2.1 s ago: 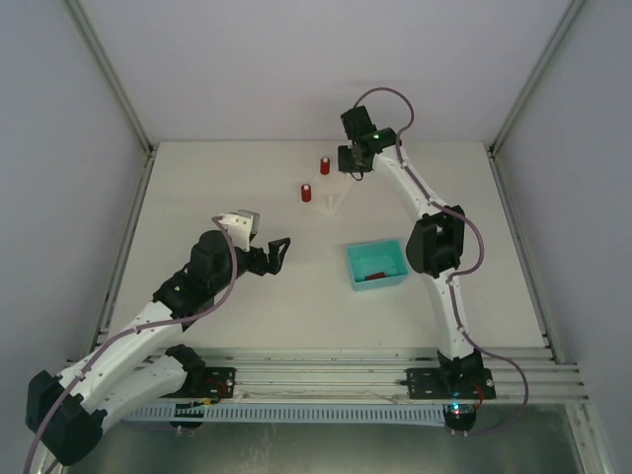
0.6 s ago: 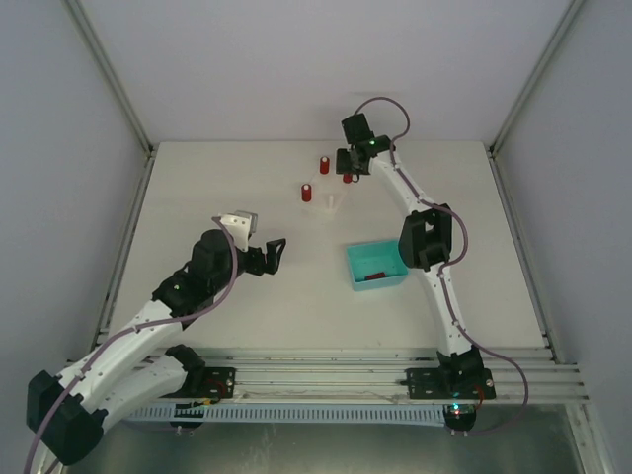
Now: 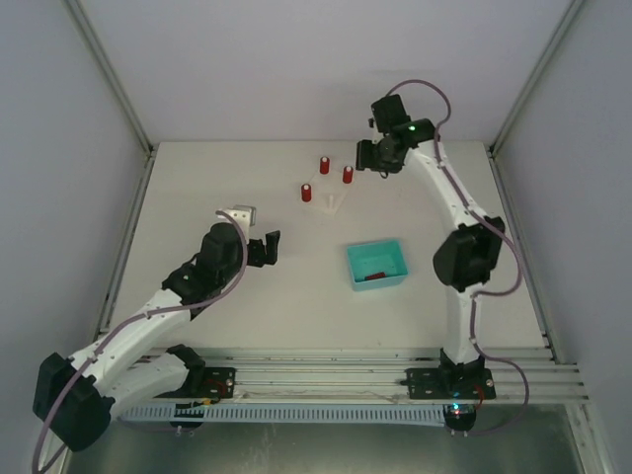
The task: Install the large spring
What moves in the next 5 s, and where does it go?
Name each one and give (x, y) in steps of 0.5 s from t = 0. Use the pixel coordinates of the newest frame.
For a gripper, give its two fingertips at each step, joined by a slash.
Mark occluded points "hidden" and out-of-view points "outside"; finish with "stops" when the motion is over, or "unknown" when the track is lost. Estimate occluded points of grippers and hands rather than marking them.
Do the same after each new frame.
red spring: (374, 276) (374, 276) (374, 276) (374, 276) (374, 276) (374, 276) (375, 276) (376, 274) (377, 269) (368, 261) (356, 253)
teal plastic bin: (376, 265) (376, 265) (376, 265) (376, 265) (376, 265) (376, 265) (377, 265) (376, 263) (372, 257) (371, 255) (368, 253)
robot's left gripper: (242, 229)/(278, 233) (280, 227)/(301, 229) (331, 234)/(347, 239) (357, 226)/(368, 235) (358, 240)/(366, 248) (376, 230)/(382, 240) (361, 236)/(370, 247) (356, 248)/(360, 253) (350, 248)/(351, 249) (337, 252)/(347, 255) (361, 218)/(369, 220)
robot's right gripper: (357, 164)/(378, 166) (380, 243)/(397, 243) (385, 253)/(401, 253) (400, 264)/(421, 267) (407, 267)/(429, 271) (411, 273)/(430, 279) (399, 274)/(411, 281) (396, 261)/(405, 266) (385, 241)/(398, 244) (396, 226)/(417, 231) (405, 239)/(427, 245)

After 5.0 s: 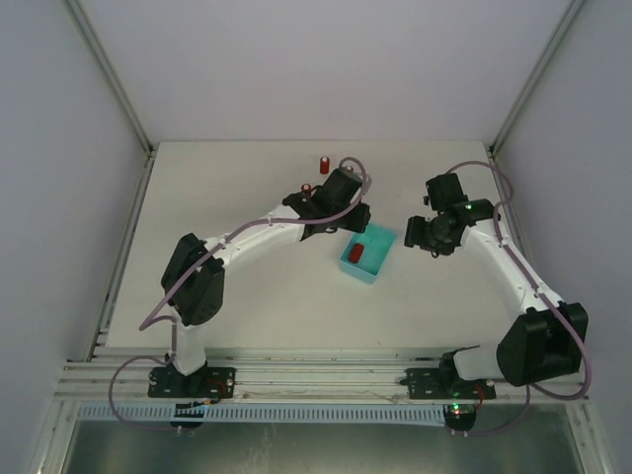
red spring: (355, 253) (354, 254) (353, 254) (352, 255) hidden hidden hidden (376, 227) (371, 225) (366, 221) (358, 200)
robot's left gripper: (362, 217)/(370, 219) (358, 237)/(369, 241) (353, 244)/(366, 250) (352, 252)/(366, 257) (347, 259)/(358, 264) (361, 249)/(370, 254) (370, 220)/(377, 229) (379, 220)/(385, 231) (370, 223)/(376, 234) (340, 209)/(363, 240) (266, 214)/(298, 221)
robot's right gripper: (405, 240)/(427, 245) (410, 242)/(432, 248) (416, 248)/(439, 254) (421, 247)/(445, 253) (421, 247)/(445, 253) (415, 238)/(437, 245) (389, 220)/(406, 231) (374, 219)/(387, 229) (365, 223)/(372, 227) (365, 214)/(372, 218) (354, 193)/(363, 194)

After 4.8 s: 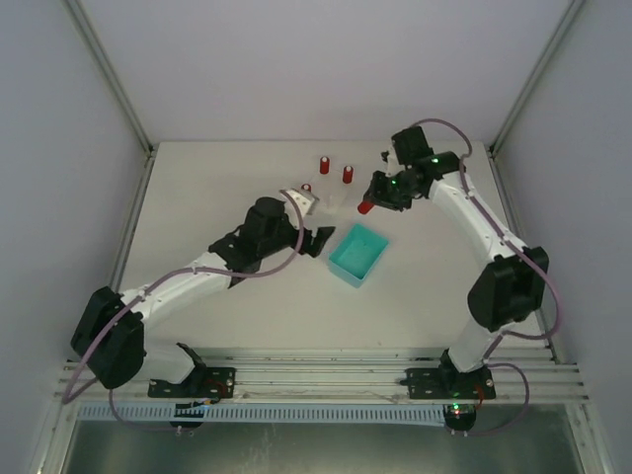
red spring: (366, 205) (346, 193) (336, 192) (332, 198) (332, 202) stops
robot's left gripper: (304, 209)/(333, 229) (249, 223)/(282, 225) (248, 225)/(280, 228) (247, 225)/(280, 229) (247, 225)/(280, 230) (247, 223)/(280, 227) (237, 214)/(272, 220) (200, 230)/(234, 230) (202, 219)/(236, 221) (191, 226)/(225, 226) (190, 223)/(224, 223)
robot's right gripper: (363, 199)/(372, 202) (342, 186)/(351, 186) (328, 186)/(337, 185) (326, 192)/(335, 191) (324, 201)/(336, 199) (331, 193)/(353, 192) (385, 207)/(419, 210) (396, 225)/(428, 223) (401, 229)/(432, 228) (397, 227)/(427, 224) (404, 224)/(436, 221)

